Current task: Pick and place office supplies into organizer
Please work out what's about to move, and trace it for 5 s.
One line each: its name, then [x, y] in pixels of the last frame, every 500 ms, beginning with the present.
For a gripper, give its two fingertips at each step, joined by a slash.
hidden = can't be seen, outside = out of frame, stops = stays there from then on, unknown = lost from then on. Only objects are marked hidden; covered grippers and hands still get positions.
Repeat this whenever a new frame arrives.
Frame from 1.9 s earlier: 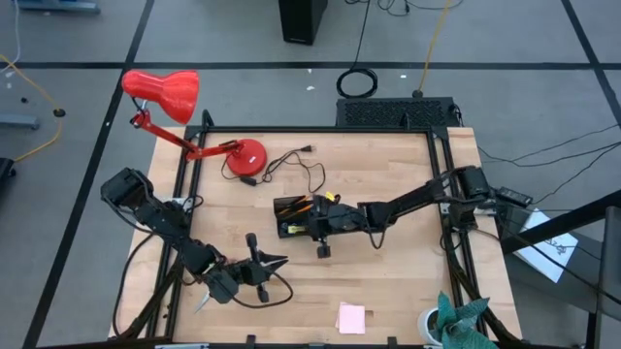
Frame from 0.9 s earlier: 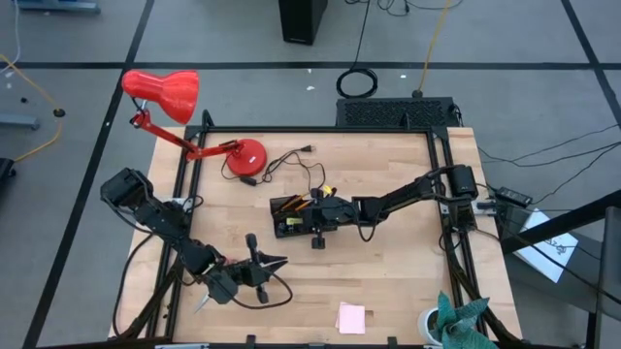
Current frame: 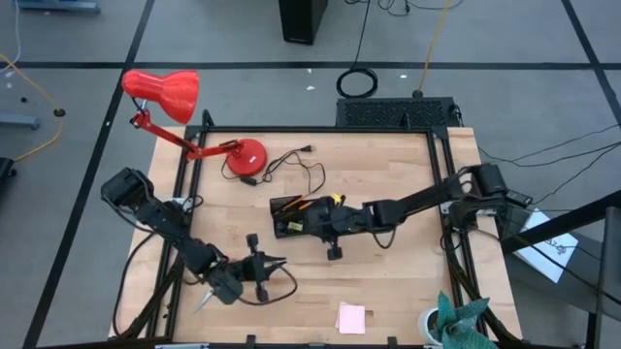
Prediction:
robot's left gripper: [287, 258]/[287, 261] [290, 258]/[291, 261] [283, 244]/[284, 246] [283, 232]/[284, 235] [279, 247]/[279, 250] [266, 234]/[267, 236] [269, 215]/[271, 217] [279, 217]/[280, 219] [266, 227]/[267, 230] [272, 241]/[273, 244] [261, 252]/[261, 255]
robot's right gripper: [307, 232]/[307, 228] [326, 195]/[326, 194] [325, 188]/[325, 188] [325, 199]/[325, 199] [333, 188]/[333, 188] [343, 209]/[343, 209] [348, 216]/[348, 216] [351, 214]/[351, 214] [352, 219]/[352, 219] [360, 241]/[360, 241] [363, 242]/[363, 242]

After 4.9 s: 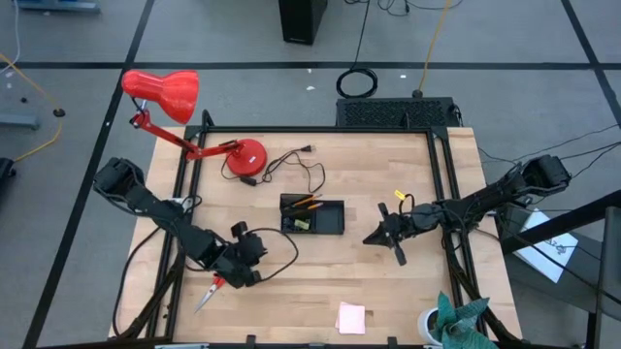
red-handled scissors: [218, 282] [218, 282] [218, 282] [218, 282] [219, 280] [220, 276] [221, 272] hidden [238, 271] [241, 266] [241, 267]
robot's left gripper: [268, 250]/[269, 252] [233, 269]/[234, 271] [232, 259]/[232, 262] [233, 257]/[234, 264] [233, 256]/[235, 267] [234, 256]/[236, 267] [237, 259]/[238, 261] [253, 258]/[253, 259] [257, 257]/[257, 258] [249, 247]/[249, 255] [246, 243]/[246, 252]

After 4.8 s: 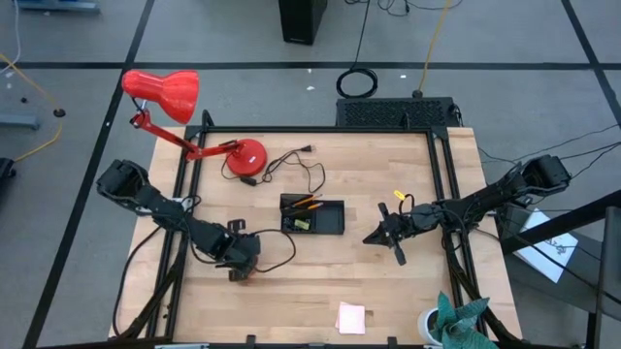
red-handled scissors: [241, 266] [241, 269] hidden hidden hidden hidden [262, 256] [280, 233] [297, 210] [307, 195] [304, 192]
robot's left gripper: [248, 247]/[249, 255] [244, 246]/[244, 255] [253, 257]/[252, 267] [250, 257]/[249, 265] [257, 251]/[258, 260] [262, 256]/[262, 258] [275, 252]/[275, 253] [300, 236]/[301, 236] [307, 191]/[308, 192] [306, 169]/[307, 170] [299, 170]/[300, 171]

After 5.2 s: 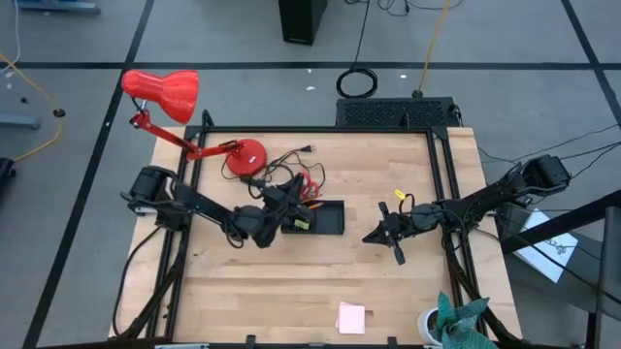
red-handled scissors: [304, 191] [303, 189] [299, 191] [298, 192] [299, 193] [302, 197] [307, 203] [308, 205] stops
robot's left gripper: [302, 174]/[303, 174] [300, 170]/[300, 170] [293, 173]/[293, 173] [297, 174]/[298, 174] [296, 177]/[296, 177] [301, 182]/[301, 182] [310, 189]/[312, 191] [315, 194]/[317, 197] [305, 188]/[314, 196] [304, 189]/[315, 200] [300, 198]/[308, 212]

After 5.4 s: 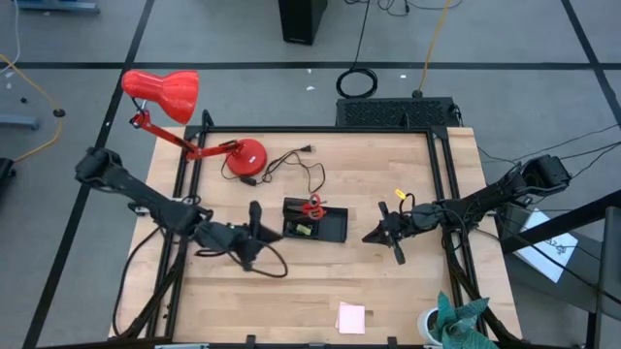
pink sticky note pad: [352, 319] [352, 319] [352, 319] [352, 319] [352, 319] [352, 319] [352, 319] [352, 319] [352, 319] [352, 319] [349, 306]
robot's left gripper: [285, 233]/[285, 234] [265, 279]/[265, 279] [240, 253]/[240, 253] [239, 228]/[239, 228] [254, 213]/[254, 214] [255, 197]/[255, 198] [255, 197]/[255, 198] [257, 200]/[257, 202] stops
robot's right gripper: [362, 241]/[362, 241] [362, 240]/[362, 240] [362, 240]/[362, 240] [361, 238]/[361, 238] [361, 262]/[360, 261] [353, 309]/[346, 293] [353, 342]/[347, 321] [347, 338]/[344, 319] [350, 341]/[346, 323] [352, 337]/[348, 319] [350, 312]/[350, 296]

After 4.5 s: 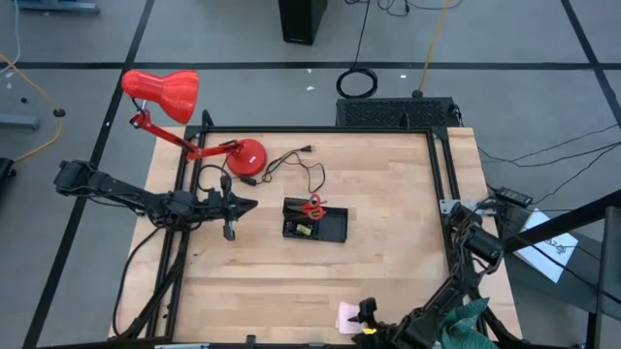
pink sticky note pad: [352, 319] [349, 306] [347, 299] [345, 291] [340, 291] [337, 283] [335, 260] [332, 239] [331, 227] stops
pink sticky note pad: [350, 317] [348, 305] [346, 298] [345, 292] [342, 295] stops
robot's right gripper: [352, 337]/[348, 319] [350, 312]/[350, 296] [349, 304]/[350, 292] [349, 302]/[349, 301] [342, 302]/[342, 302] [339, 294]/[339, 294] [334, 250]/[334, 250] [326, 236]/[326, 236] [331, 230]/[331, 230] [331, 229]/[331, 229] [328, 238]/[328, 233]

